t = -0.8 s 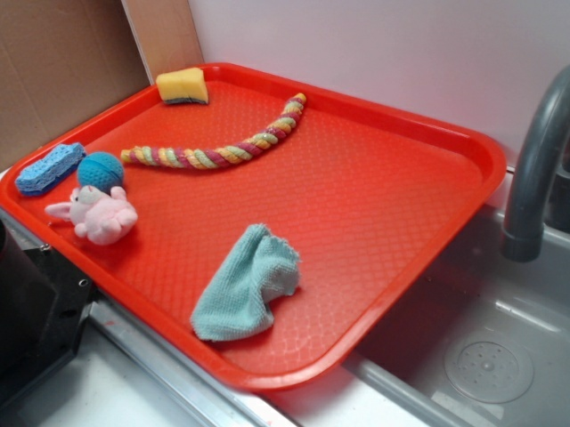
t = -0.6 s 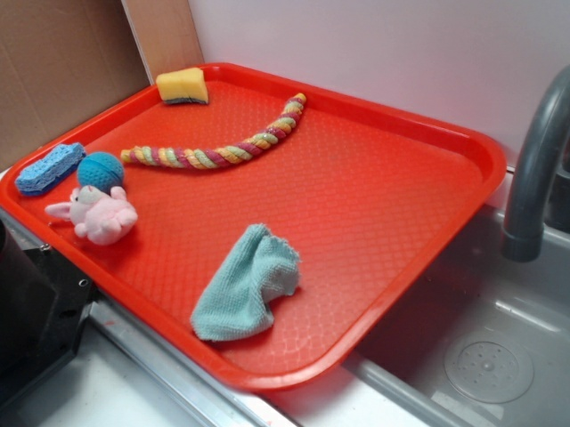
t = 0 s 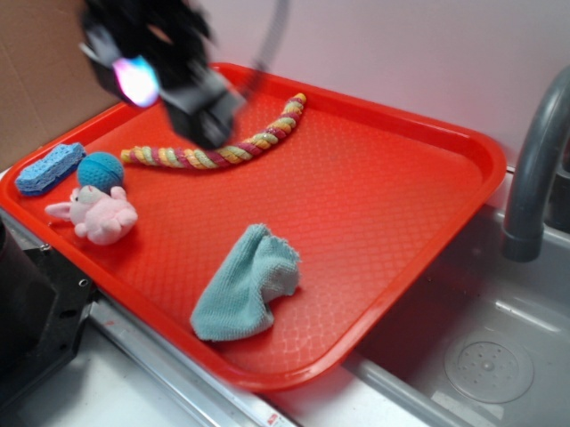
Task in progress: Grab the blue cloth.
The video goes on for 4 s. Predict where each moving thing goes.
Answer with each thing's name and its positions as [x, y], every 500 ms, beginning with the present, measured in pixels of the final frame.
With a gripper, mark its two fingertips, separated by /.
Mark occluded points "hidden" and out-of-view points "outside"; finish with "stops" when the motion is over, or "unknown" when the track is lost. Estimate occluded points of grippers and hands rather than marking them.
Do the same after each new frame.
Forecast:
light blue cloth: [247, 285] [247, 285] [241, 282] [237, 281] [237, 281] [238, 281] [244, 282] [215, 224] [162, 128]
robot's right gripper: [131, 92]/[186, 124] [230, 244]/[284, 297] [236, 257]/[270, 312] [227, 268]/[246, 297] [223, 252]/[238, 273] [214, 237]/[250, 288] [241, 288]/[289, 332] [239, 288]/[265, 317] [181, 170]/[192, 184]

